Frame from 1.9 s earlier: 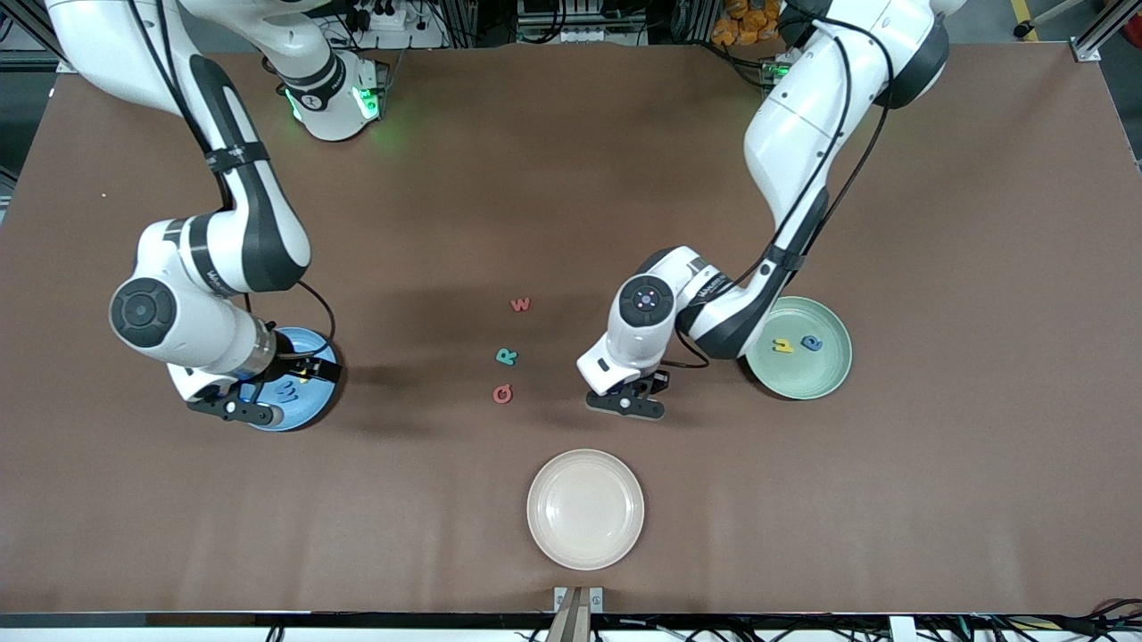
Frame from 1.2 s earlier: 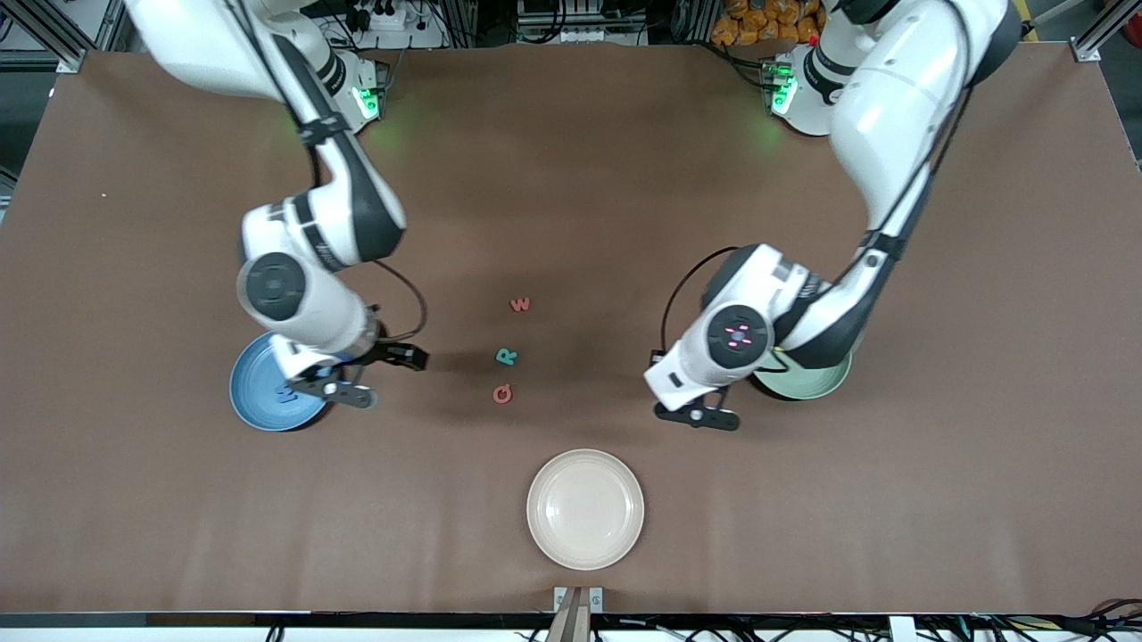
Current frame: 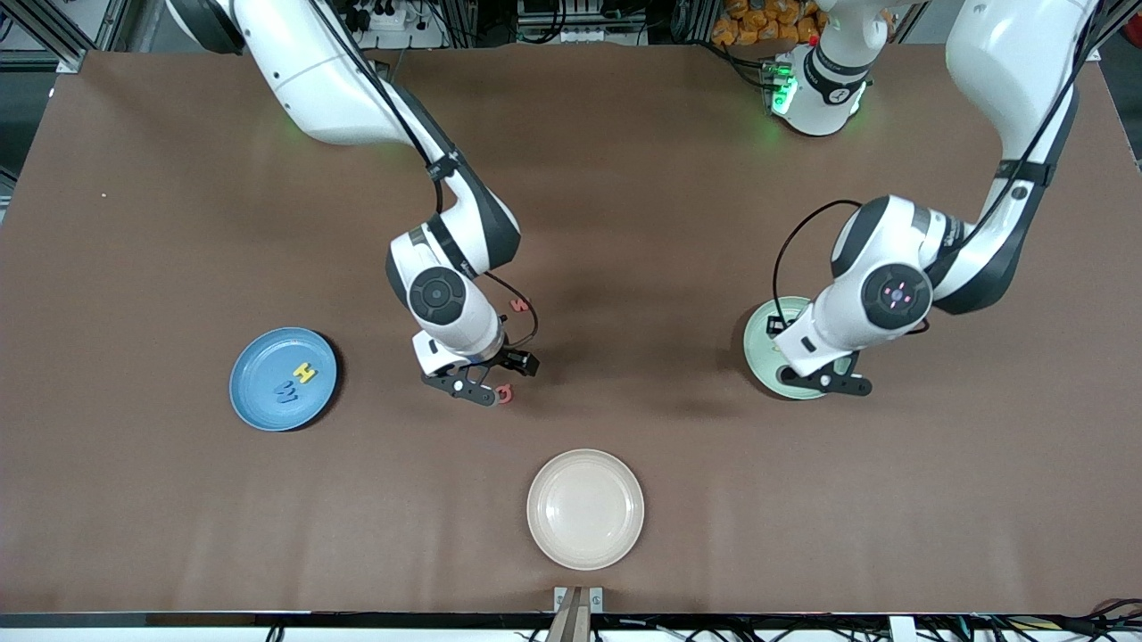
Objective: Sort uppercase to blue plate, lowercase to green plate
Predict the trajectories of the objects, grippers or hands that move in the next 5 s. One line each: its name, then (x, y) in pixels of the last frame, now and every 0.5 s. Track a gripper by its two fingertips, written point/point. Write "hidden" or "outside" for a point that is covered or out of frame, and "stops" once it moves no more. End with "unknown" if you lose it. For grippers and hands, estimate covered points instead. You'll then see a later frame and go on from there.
robot's left gripper: (782, 339)/(806, 342) (786, 327)/(810, 329) (776, 322)/(823, 328) (760, 330)/(807, 335) (725, 353)/(771, 355) (669, 368)/(713, 366) (628, 368)/(672, 368) (570, 337)/(614, 343) (533, 299)/(569, 308) (524, 286)/(556, 297) (515, 295)/(546, 306)
robot's right gripper: (479, 354)/(523, 369) (479, 353)/(521, 368) (479, 350)/(521, 366) (484, 347)/(525, 362) (499, 354)/(516, 360) (487, 363)/(504, 370) (375, 385)/(393, 390) (286, 386)/(305, 386) (266, 373)/(284, 372) (233, 373)/(276, 369) (226, 379)/(272, 375)

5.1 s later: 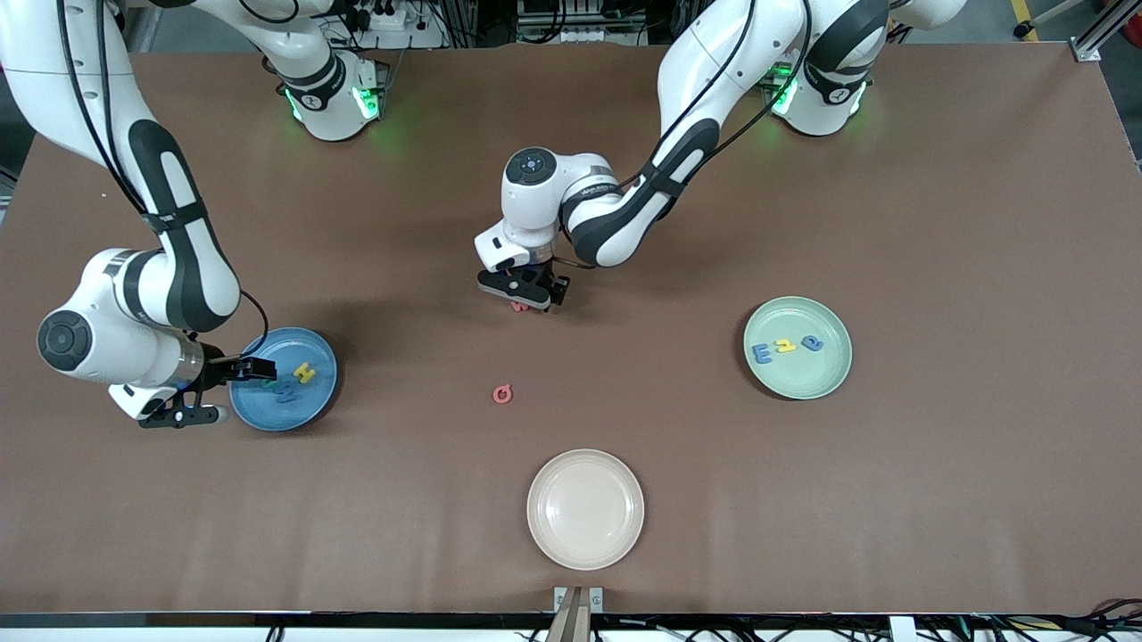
red letter w: (519, 305) (519, 305) (519, 305) (519, 305) (519, 305) (517, 305) (531, 328) (550, 360) hidden hidden hidden
robot's left gripper: (513, 298)/(545, 308) (512, 299)/(541, 308) (507, 299)/(533, 307) (506, 299)/(531, 307) (507, 300)/(529, 307) (507, 300)/(524, 305) (521, 323)/(539, 327) (553, 374)/(573, 377) (661, 409)/(682, 410) (753, 398)/(775, 400) (800, 373)/(820, 374)
robot's right gripper: (226, 379)/(272, 375) (225, 379)/(272, 375) (225, 379)/(271, 375) (225, 379)/(271, 375) (225, 379)/(271, 375) (225, 379)/(271, 375) (226, 379)/(272, 375) (247, 389)/(295, 386) (315, 397)/(363, 401) (386, 395)/(432, 406) (444, 388)/(487, 406)

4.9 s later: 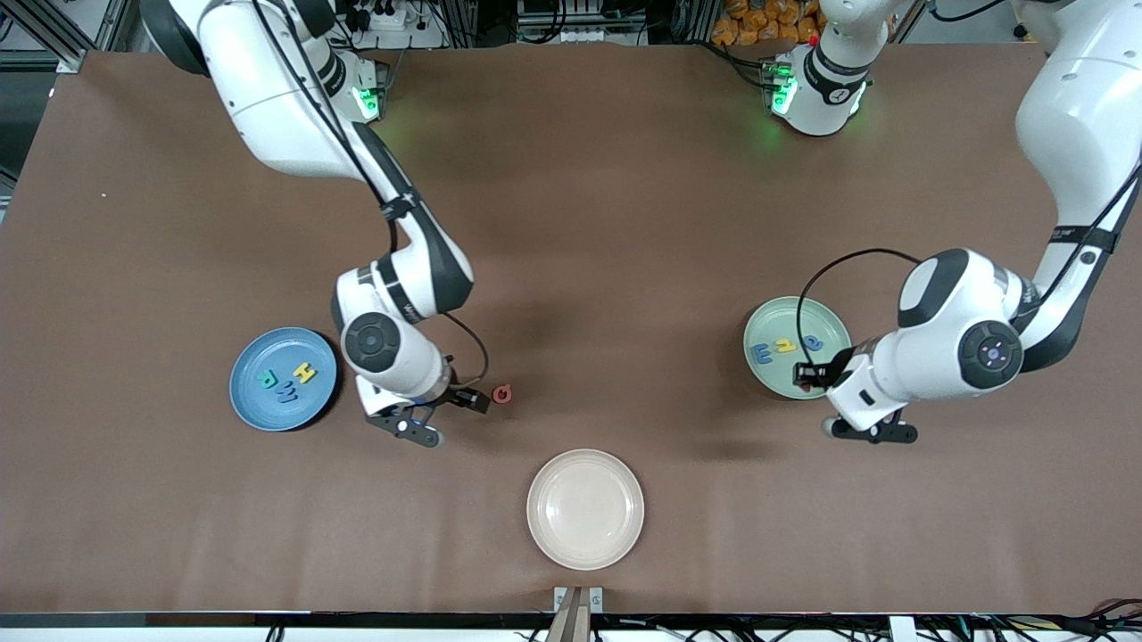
red letter w: hidden hidden (785, 343) hidden hidden hidden (807, 353) stops
red letter Q: (503, 394) (503, 394) hidden hidden hidden hidden hidden hidden hidden hidden (278, 364)
robot's left gripper: (798, 379)/(818, 381) (783, 346)/(804, 347) (773, 333)/(796, 334) (771, 333)/(804, 335) (772, 337)/(804, 338) (786, 370)/(820, 370) (835, 397)/(872, 395) (896, 397)/(956, 401) (957, 392)/(1020, 391) (973, 380)/(1039, 374) (984, 344)/(1056, 342)
robot's right gripper: (435, 388)/(479, 405) (476, 390)/(516, 411) (488, 385)/(528, 405) (477, 387)/(517, 408) (478, 386)/(518, 407) (494, 393)/(512, 403) (494, 395)/(510, 403) (425, 396)/(444, 402) (330, 382)/(349, 385) (259, 367)/(278, 366) (228, 367)/(271, 366)

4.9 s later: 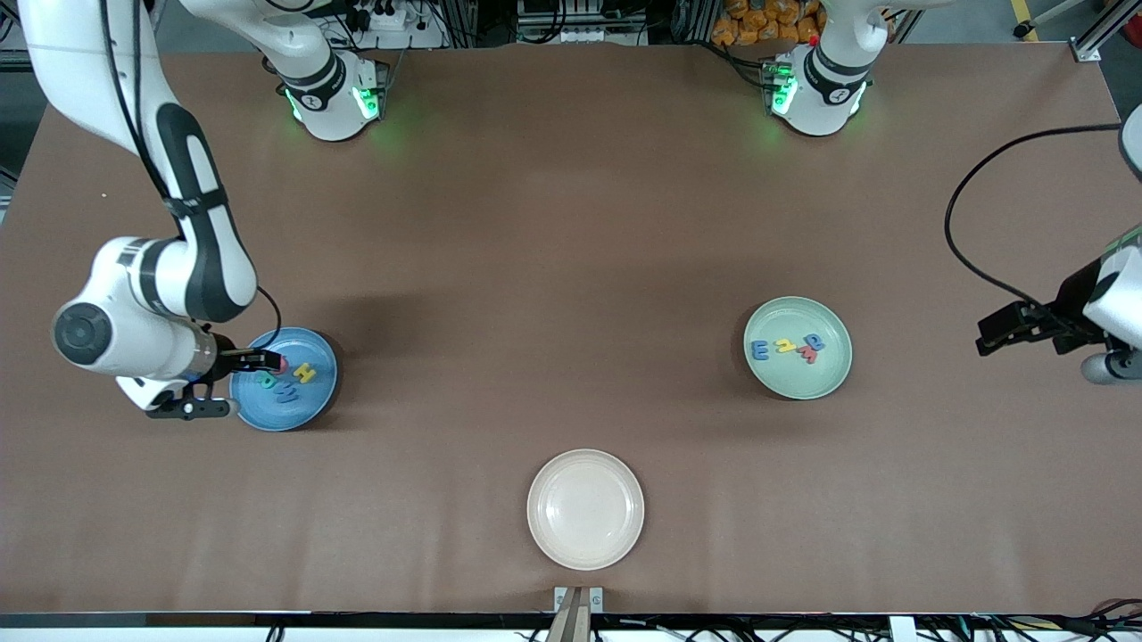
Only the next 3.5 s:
robot's left gripper: (983, 350)/(1054, 348) (997, 319)/(1070, 316) (995, 313)/(1068, 311) (978, 312)/(1051, 312) (970, 311)/(1043, 313) (970, 309)/(1043, 311) (976, 295)/(1050, 297) (972, 294)/(1046, 296)
robot's right gripper: (236, 366)/(274, 365) (166, 360)/(222, 358) (85, 322)/(153, 317) (9, 262)/(92, 255) (15, 259)/(98, 252) stops

